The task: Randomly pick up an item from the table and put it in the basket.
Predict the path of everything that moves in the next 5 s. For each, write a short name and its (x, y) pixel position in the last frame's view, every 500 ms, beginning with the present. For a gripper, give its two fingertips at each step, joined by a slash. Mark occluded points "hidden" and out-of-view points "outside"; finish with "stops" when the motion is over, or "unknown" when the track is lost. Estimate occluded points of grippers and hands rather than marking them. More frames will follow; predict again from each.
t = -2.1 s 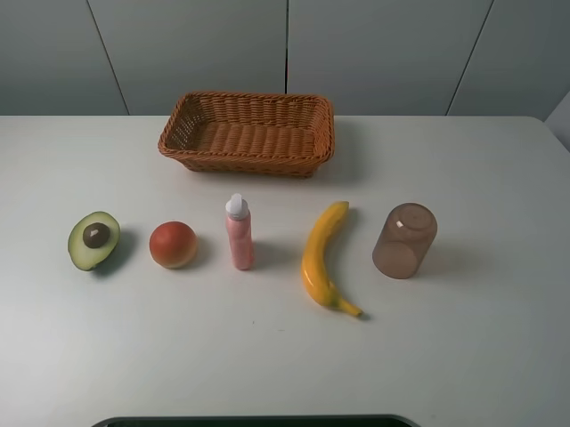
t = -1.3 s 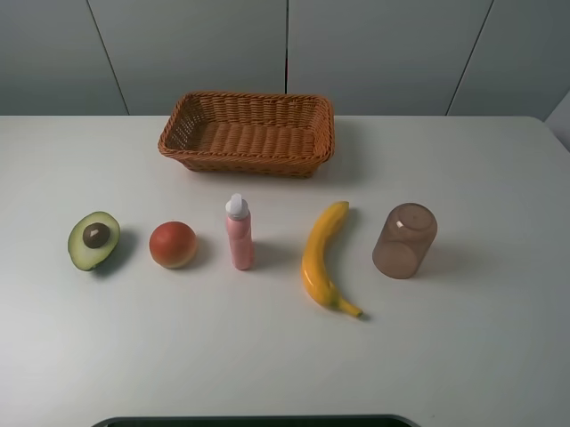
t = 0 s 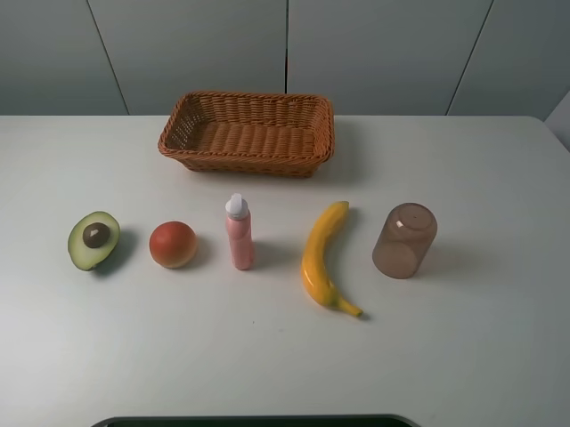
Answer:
yellow banana: (320, 261) (320, 261) (320, 261) (320, 261) (320, 261) (322, 261) (330, 261) (338, 261) (344, 258) (348, 249) (351, 233)
black robot gripper: outside outside (343, 104)/(411, 97) (328, 136)/(394, 129) (302, 190)/(366, 182) (288, 226)/(345, 218) (295, 230)/(340, 224) (303, 234)/(335, 229) (308, 233)/(333, 229) (311, 221)/(337, 218) (313, 203)/(339, 201)

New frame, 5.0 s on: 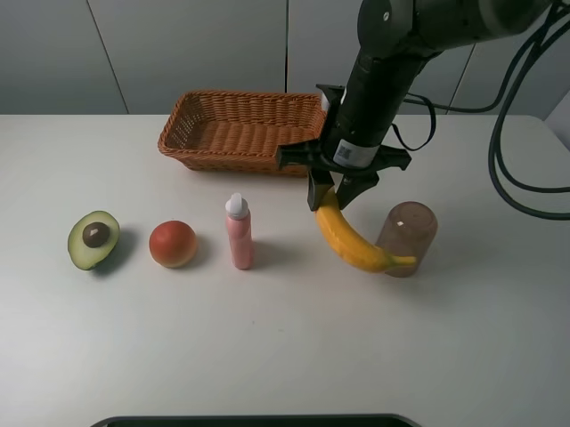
yellow banana: (352, 240) (340, 156) (329, 72) (306, 75) (280, 105) (253, 135) (247, 138) stops
black robot gripper: (313, 210)/(340, 208) (302, 125)/(326, 123) (290, 39)/(312, 37) (269, 49)/(289, 48) (244, 89)/(263, 89) (219, 128)/(237, 130) (218, 128)/(234, 133) outside outside outside outside

